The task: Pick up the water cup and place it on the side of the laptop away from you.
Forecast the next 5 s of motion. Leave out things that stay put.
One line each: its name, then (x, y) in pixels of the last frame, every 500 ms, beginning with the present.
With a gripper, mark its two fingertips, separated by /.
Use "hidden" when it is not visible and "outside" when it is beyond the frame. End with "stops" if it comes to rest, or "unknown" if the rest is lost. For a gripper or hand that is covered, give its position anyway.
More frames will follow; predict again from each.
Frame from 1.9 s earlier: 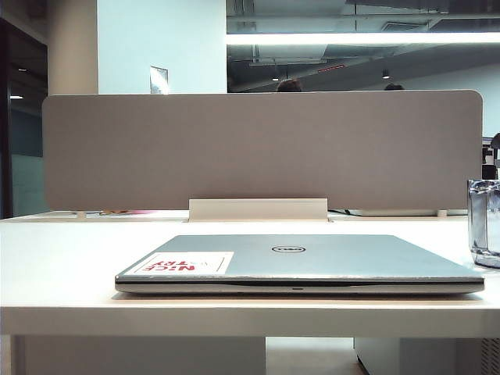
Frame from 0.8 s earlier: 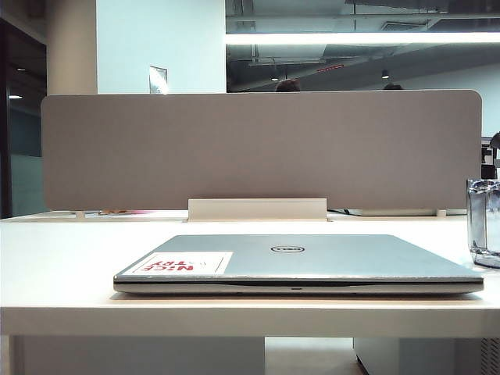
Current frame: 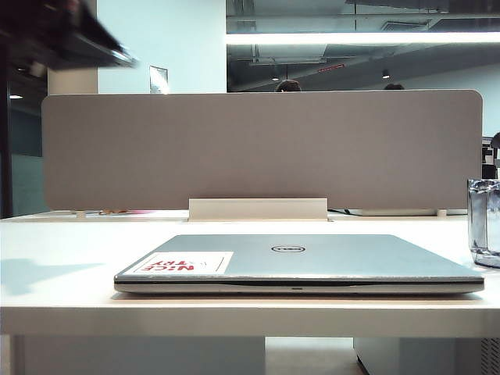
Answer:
clear cup with handle: (491, 223) (491, 223) (491, 223) (491, 223) (491, 223) (491, 223) (491, 224) (490, 225) (489, 226) (488, 222) (417, 144)
robot's left gripper: (134, 66)/(134, 65) (257, 138)/(258, 138) (353, 186)/(361, 179) (423, 187)/(437, 176) (450, 210)/(467, 204) (470, 213)/(489, 210) (490, 204)/outside outside outside outside (458, 124)/(459, 124)

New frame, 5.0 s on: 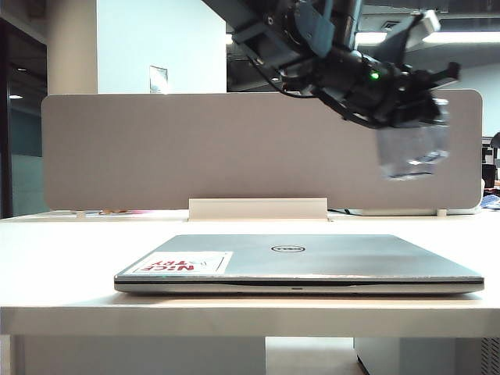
clear cup with handle: (412, 139) (309, 136) (270, 195) (271, 206) stops
robot's left gripper: (445, 121)/(446, 121) (337, 118)/(339, 118) (299, 183)/(301, 182) (300, 191)/(301, 191) (298, 200)/(299, 200) (295, 208)/(305, 207) (291, 200)/(305, 199) (277, 190)/(292, 192) (234, 60)/(239, 60) (152, 25)/(158, 26) (96, 1)/(102, 2)

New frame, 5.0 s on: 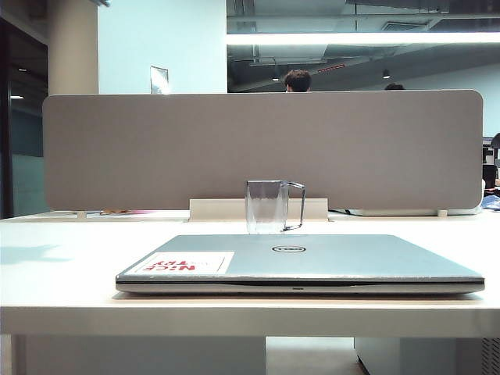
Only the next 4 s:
robot's left gripper: (97, 1)/(103, 2) (19, 24)/(27, 25) outside outside outside outside outside stops

